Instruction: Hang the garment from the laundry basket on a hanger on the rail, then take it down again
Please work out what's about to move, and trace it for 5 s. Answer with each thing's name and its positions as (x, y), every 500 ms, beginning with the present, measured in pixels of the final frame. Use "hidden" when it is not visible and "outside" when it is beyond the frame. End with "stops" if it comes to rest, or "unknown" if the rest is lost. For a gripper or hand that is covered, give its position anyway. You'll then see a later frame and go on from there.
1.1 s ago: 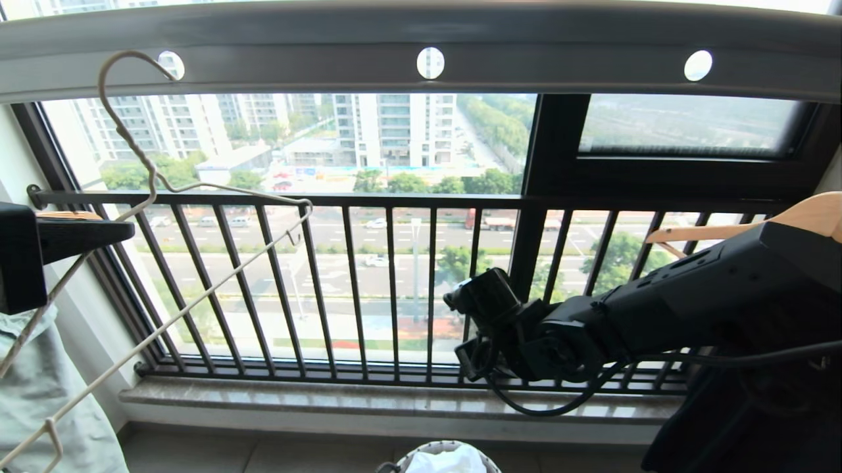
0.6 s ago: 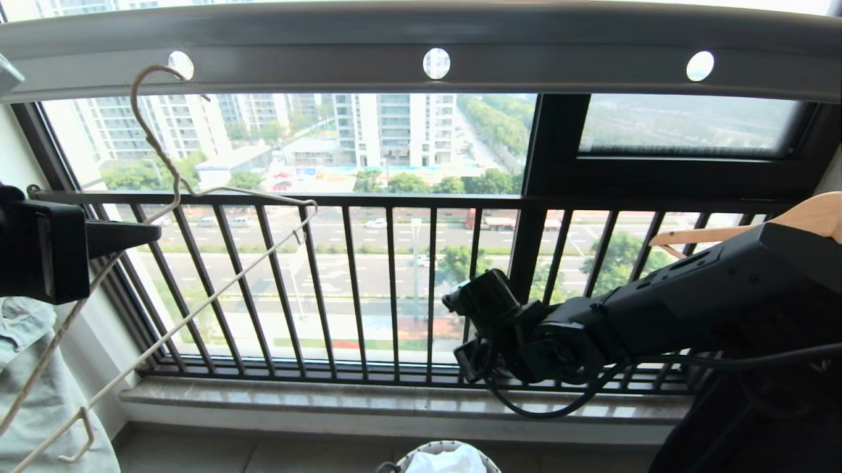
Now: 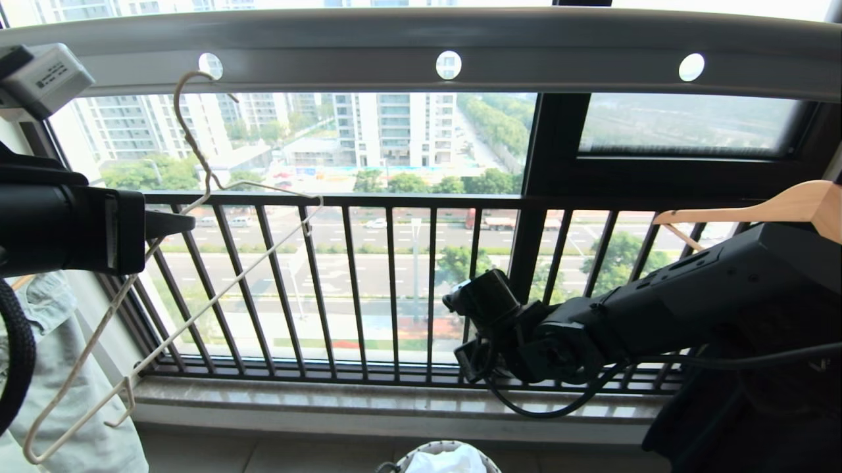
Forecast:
beige wire hanger: (183, 256) (208, 255) (207, 254) (220, 254) (244, 235) (247, 230) (238, 233) (222, 241) (206, 248) (220, 245) (251, 234)
robot's left gripper: (162, 220) (180, 228) (183, 220) (189, 219) (157, 197) (62, 200) (44, 275) (2, 355) outside outside outside
robot's right gripper: (484, 347) (484, 347) (484, 347) (484, 347) (485, 347) (485, 347) (487, 341) (540, 305) (699, 272) outside outside

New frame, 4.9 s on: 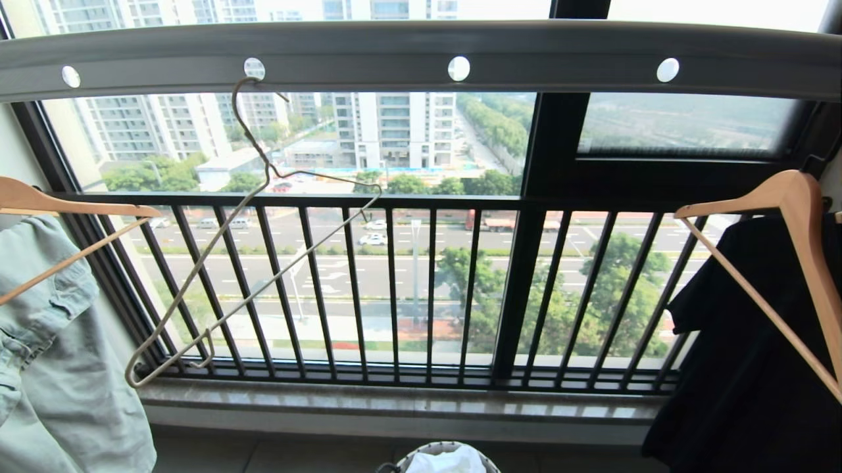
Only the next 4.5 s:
beige wire hanger: (251, 234) (249, 233) (238, 238) (232, 246) (218, 252) (224, 242) (250, 229) (251, 229) (244, 231) (225, 239)

